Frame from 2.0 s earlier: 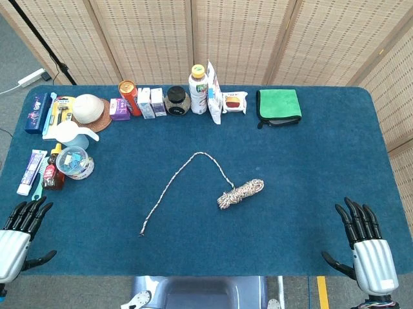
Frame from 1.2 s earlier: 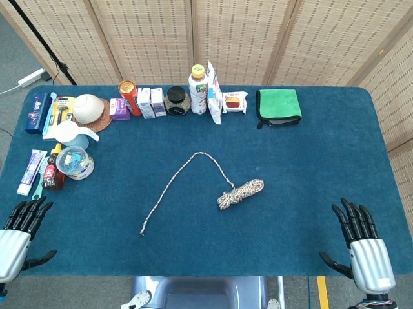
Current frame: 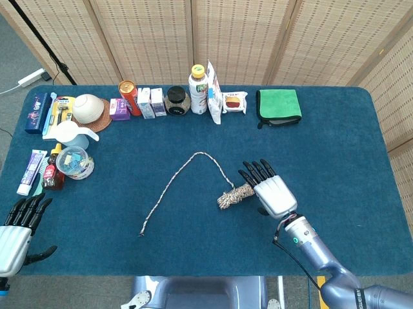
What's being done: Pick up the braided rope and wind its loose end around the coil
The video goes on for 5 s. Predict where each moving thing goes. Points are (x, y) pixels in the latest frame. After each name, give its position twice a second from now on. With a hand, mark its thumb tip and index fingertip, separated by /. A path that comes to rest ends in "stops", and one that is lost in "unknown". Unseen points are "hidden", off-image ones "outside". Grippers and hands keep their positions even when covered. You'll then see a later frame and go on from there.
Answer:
left robot hand: (56, 247)/(52, 199) (55, 245)/(49, 196) (60, 240)/(57, 192) (69, 234)/(70, 187) (105, 221)/(120, 195) (130, 220)/(148, 206) (143, 227)/(156, 217) (147, 232)/(158, 225) (149, 233)/(161, 229) (149, 234)/(160, 233) (148, 235)/(154, 235)
right robot hand: (259, 209)/(239, 171) (253, 199)/(234, 169) (250, 202)/(234, 177) (245, 198)/(235, 181) (245, 197)/(235, 181) (246, 196)/(235, 180) (246, 195)/(237, 180) (249, 195)/(239, 179) stops

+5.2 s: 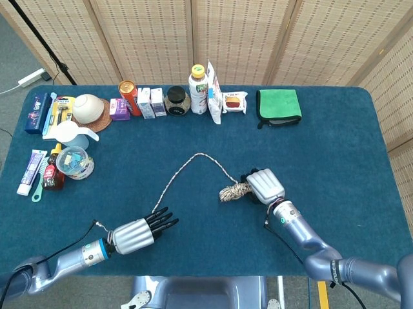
braided rope coil: (226, 189) (226, 188) (225, 187) (218, 182) (213, 168) (213, 167) (213, 170) (211, 173) (207, 178) (201, 181) (190, 191)
left robot hand: (147, 235)/(152, 236) (147, 234)/(151, 234) (147, 230)/(150, 229) (142, 222)/(146, 221) (139, 222)/(143, 220) (151, 221)/(155, 218) (167, 218)/(171, 214) (178, 203)/(182, 199) (188, 188)/(192, 183) (194, 157)/(198, 153) (193, 130)/(196, 124)
right robot hand: (250, 195)/(242, 180) (250, 195)/(242, 180) (248, 196)/(240, 180) (238, 193)/(232, 175) (230, 178)/(228, 160) (228, 177)/(227, 158) (226, 179)/(225, 161) (224, 184)/(222, 166) (218, 189)/(215, 170) (212, 195)/(209, 176) (202, 206)/(195, 189)

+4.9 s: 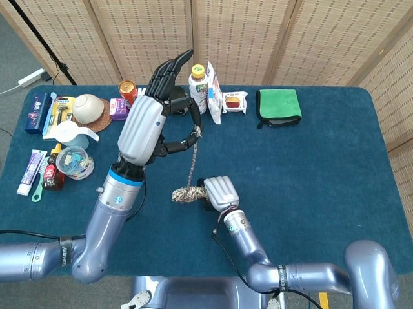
braided rope coil: (193, 189) (179, 196) (174, 192) (179, 173) (193, 147) (207, 132) (212, 131) (214, 134) (217, 134) (218, 135) (217, 140)
left robot hand: (196, 135)/(199, 130) (181, 117)/(184, 112) (159, 114)/(161, 109) (132, 118)/(135, 113) (120, 132)/(122, 127) (121, 152)/(123, 147) (126, 176)/(128, 173) (131, 197)/(133, 194) (134, 213)/(137, 210) (138, 225)/(141, 221) (147, 234)/(150, 230)
right robot hand: (205, 203)/(199, 185) (192, 213)/(184, 195) (188, 210)/(182, 188) (196, 191)/(192, 168) (209, 166)/(209, 143) (220, 148)/(223, 127) (226, 145)/(231, 124) (227, 145)/(232, 125) (229, 144)/(234, 125) (231, 144)/(236, 125) (230, 148)/(233, 128)

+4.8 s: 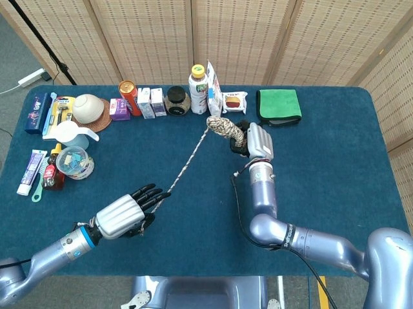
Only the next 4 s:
braided rope coil: (217, 137) (216, 144) (208, 151) (205, 158) (200, 167) (193, 174) (186, 182) (195, 161) (212, 139)
left robot hand: (141, 230)/(144, 227) (156, 239)/(159, 236) (182, 236)/(186, 232) (197, 218)/(201, 214) (204, 192)/(207, 187) (204, 159)/(206, 154) (192, 139)/(195, 134) (167, 137)/(169, 132) (147, 147)/(149, 142)
right robot hand: (231, 145)/(235, 126) (228, 151)/(231, 132) (217, 159)/(219, 138) (213, 167)/(215, 146) (206, 177)/(207, 157) (202, 186)/(201, 165) (196, 196)/(192, 174) (204, 176)/(204, 153) (222, 152)/(225, 131)

